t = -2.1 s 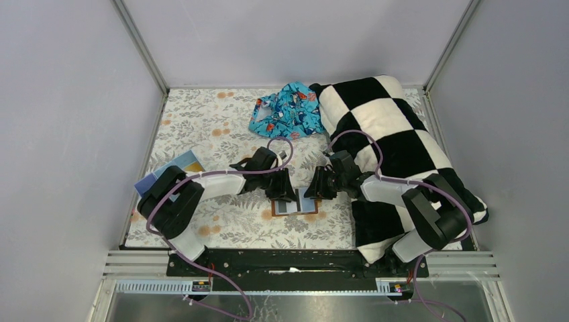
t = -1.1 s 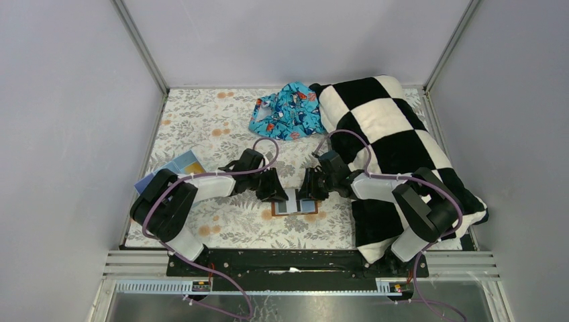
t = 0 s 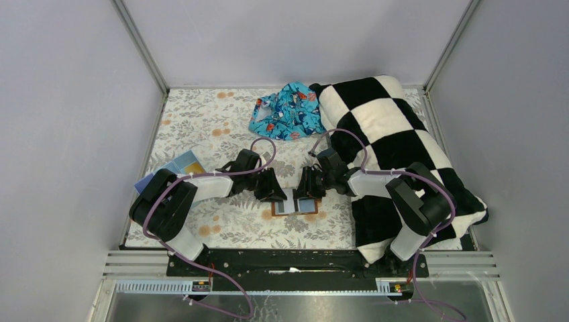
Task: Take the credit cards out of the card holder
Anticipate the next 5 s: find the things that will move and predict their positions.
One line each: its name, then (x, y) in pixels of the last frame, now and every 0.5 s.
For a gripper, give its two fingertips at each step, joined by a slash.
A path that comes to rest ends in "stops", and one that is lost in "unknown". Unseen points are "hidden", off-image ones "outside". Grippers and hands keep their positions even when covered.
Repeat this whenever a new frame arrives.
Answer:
white card with black stripe: (290, 201) (289, 201) (288, 201) (288, 201) (288, 201) (289, 201) (289, 201) (292, 200) (296, 198) (295, 184) (285, 168)
robot's left gripper: (282, 200)/(286, 198) (282, 200)/(286, 198) (282, 200)/(286, 198) (282, 200)/(286, 198) (281, 194)/(286, 192) (284, 199)/(288, 197) (282, 199)/(286, 198) (283, 199)/(288, 197) (281, 197)/(286, 195) (274, 181)/(283, 178) (275, 176)/(283, 173)
robot's right gripper: (294, 197)/(299, 198) (295, 196)/(300, 197) (294, 197)/(299, 199) (292, 197)/(297, 199) (293, 196)/(297, 198) (294, 196)/(297, 198) (293, 196)/(297, 198) (294, 197)/(295, 198) (301, 195)/(301, 195) (302, 179)/(302, 179) (290, 163)/(290, 163)

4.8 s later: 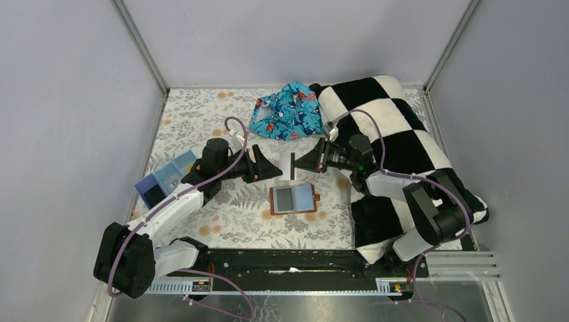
white card with black stripe: (287, 166) (280, 171) (273, 167) hidden hidden hidden hidden hidden (172, 176) stops
robot's left gripper: (273, 175)/(282, 172) (278, 175)/(282, 173) (276, 170)/(276, 170) (209, 160)/(209, 160) (170, 182)/(170, 182) (174, 181)/(174, 181) (175, 183)/(181, 181) (204, 155)/(217, 149) (271, 193)/(282, 190) (277, 196)/(287, 194) (285, 193)/(291, 192)
robot's right gripper: (293, 163)/(293, 163) (285, 168)/(285, 168) (282, 170)/(283, 174) (289, 175)/(298, 180) (290, 178)/(300, 183) (289, 177)/(299, 182) (289, 177)/(299, 182) (291, 177)/(304, 180) (297, 189)/(306, 190) (303, 191)/(312, 192) (302, 190)/(311, 191)

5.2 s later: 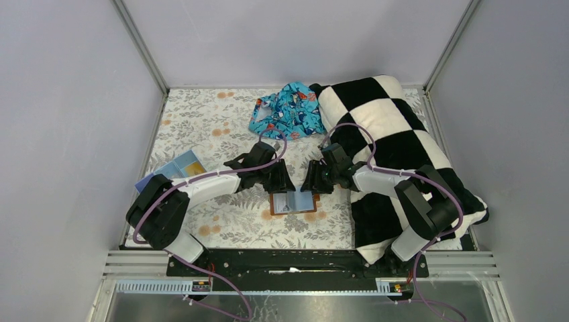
white card with black stripe: (172, 176) hidden hidden hidden hidden hidden hidden (172, 176) (175, 181) (180, 188) (180, 188)
robot's left gripper: (289, 191)/(295, 189) (296, 189)/(302, 188) (297, 191)/(306, 188) (289, 199)/(298, 195) (290, 199)/(299, 196) (292, 200)/(299, 197) (296, 199)/(296, 199) (281, 192)/(281, 192) (228, 168)/(228, 168) (173, 178)/(173, 178) (156, 187)/(156, 187)

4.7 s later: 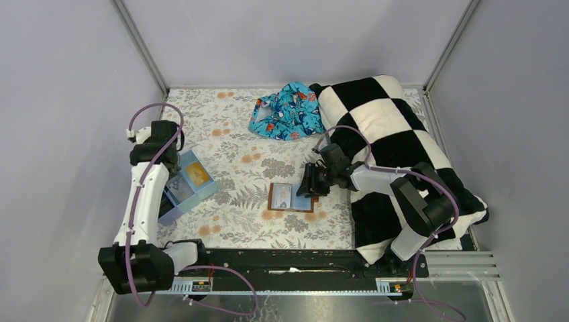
white card with black stripe: (180, 188) (180, 188) (185, 185) (188, 180) (188, 178) (188, 178) (184, 173) stops
blue compartment tray: (177, 187) (177, 187) (181, 184) (185, 180) stops
robot's left gripper: (161, 181)/(161, 181) (154, 190)/(154, 190) (172, 189)/(172, 189) (177, 183)/(179, 182) (163, 186)/(167, 182) (185, 166)/(192, 160) (267, 183)/(274, 181) (275, 191)/(279, 190) stops
robot's right gripper: (297, 194)/(305, 195) (292, 195)/(301, 196) (291, 195)/(301, 196) (291, 194)/(301, 196) (291, 195)/(300, 197) (293, 194)/(303, 195) (299, 188)/(309, 189) (289, 194)/(294, 196) stops

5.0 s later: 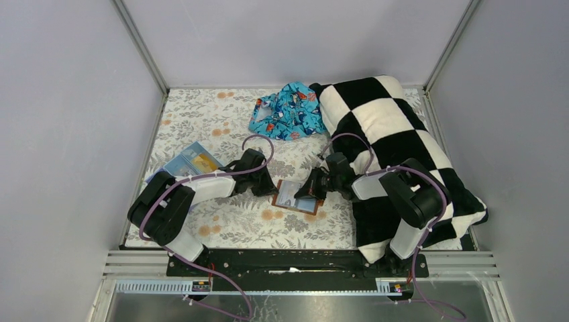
brown card holder: (297, 197) (297, 197) (302, 199) (307, 201) (311, 202) (314, 204) (317, 206) (321, 208) (324, 209) (325, 209) (308, 199)
white printed card: (289, 195) (290, 196) (295, 197) (300, 199) (305, 200) (309, 202) (313, 204) (317, 205) (321, 206) (322, 207) (308, 199)
robot's left gripper: (276, 192)/(277, 192) (275, 192)/(276, 191) (269, 192)/(270, 192) (265, 189)/(267, 188) (296, 198)/(298, 197) (296, 197)/(298, 197) (290, 195)/(292, 194) (302, 197)/(306, 197) (313, 209)/(316, 209) (307, 205)/(310, 205) (286, 195)/(289, 194)
robot's right gripper: (295, 196)/(295, 196) (301, 198)/(301, 198) (308, 200)/(308, 200) (315, 201)/(315, 201) (314, 202)/(314, 202) (319, 205)/(319, 205) (327, 211)/(327, 211) (330, 211)/(330, 211) (332, 212)/(332, 212) (334, 212)/(334, 212) (318, 203)/(318, 203)

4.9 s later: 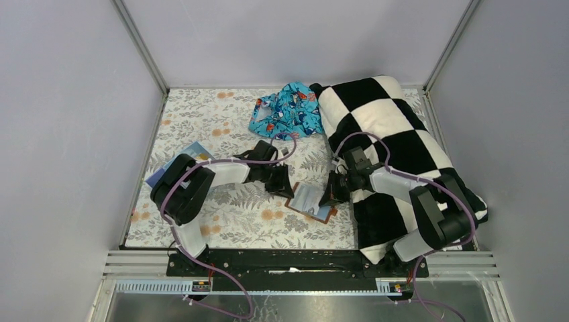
brown card holder: (311, 202) (287, 183) stops
white printed card: (310, 201) (290, 182) (291, 184) (294, 185) (301, 186) (304, 182) (295, 179) (289, 179) (277, 172) (215, 149) (198, 178)
robot's left gripper: (290, 196)/(293, 196) (265, 187)/(270, 186) (281, 184)/(286, 184) (282, 187)/(286, 186) (282, 187)/(286, 186) (280, 170)/(288, 169) (279, 180)/(292, 174) (287, 176)/(296, 171) (288, 173)/(288, 173) (212, 143)/(212, 143) (200, 175)/(200, 175)
robot's right gripper: (320, 205)/(320, 205) (299, 186)/(299, 186) (300, 188)/(300, 188) (300, 189)/(300, 189) (308, 192)/(308, 192) (311, 183)/(311, 183) (303, 179)/(303, 179) (298, 177)/(298, 177) (294, 178)/(300, 181) stops

